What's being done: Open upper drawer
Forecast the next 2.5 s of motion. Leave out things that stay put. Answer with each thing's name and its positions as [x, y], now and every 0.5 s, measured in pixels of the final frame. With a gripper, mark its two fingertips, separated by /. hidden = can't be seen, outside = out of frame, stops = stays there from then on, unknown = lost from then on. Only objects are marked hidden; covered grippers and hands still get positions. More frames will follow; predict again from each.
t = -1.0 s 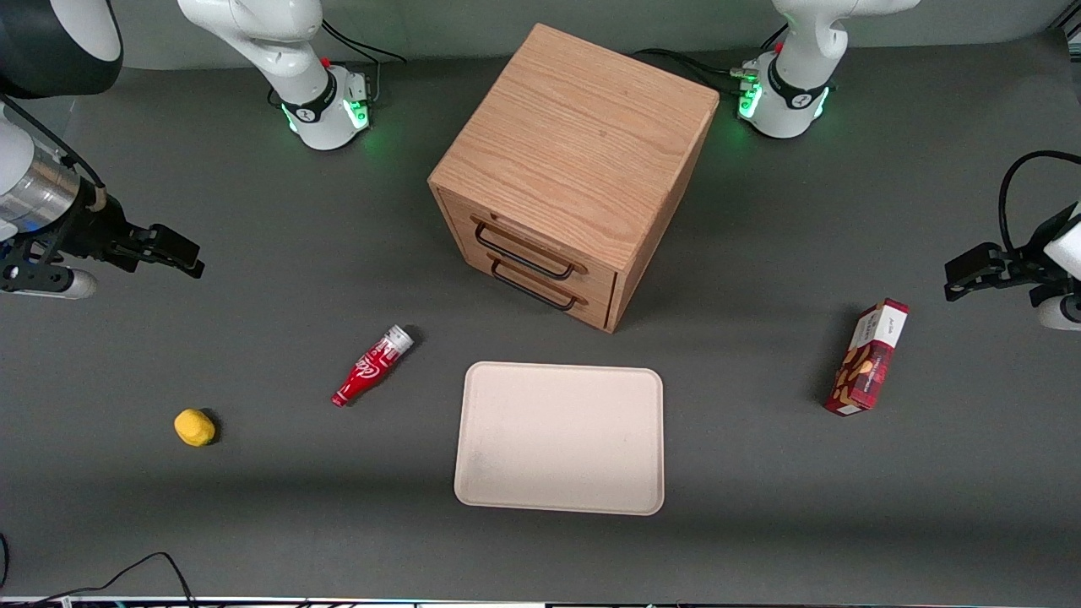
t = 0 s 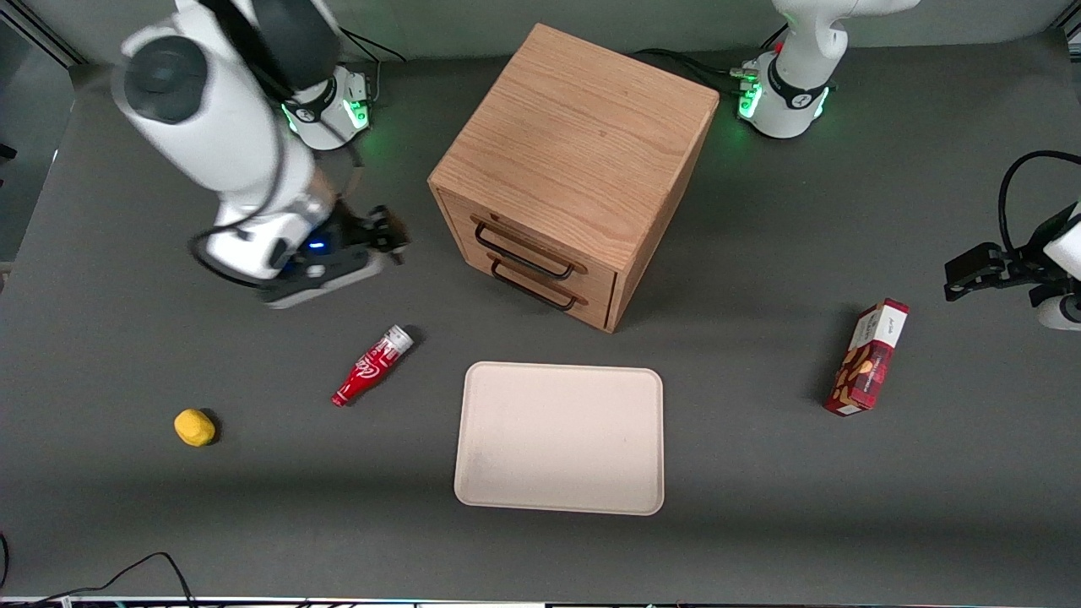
wooden upper drawer with black handle: [559, 193] [559, 193] [559, 193] [558, 195] [532, 245] [504, 290]
left gripper: [407, 247]/[394, 221] [512, 238]/[492, 216] [525, 244]/[504, 225] [526, 256]/[509, 244] [480, 302]/[465, 290] [438, 340]/[422, 330]

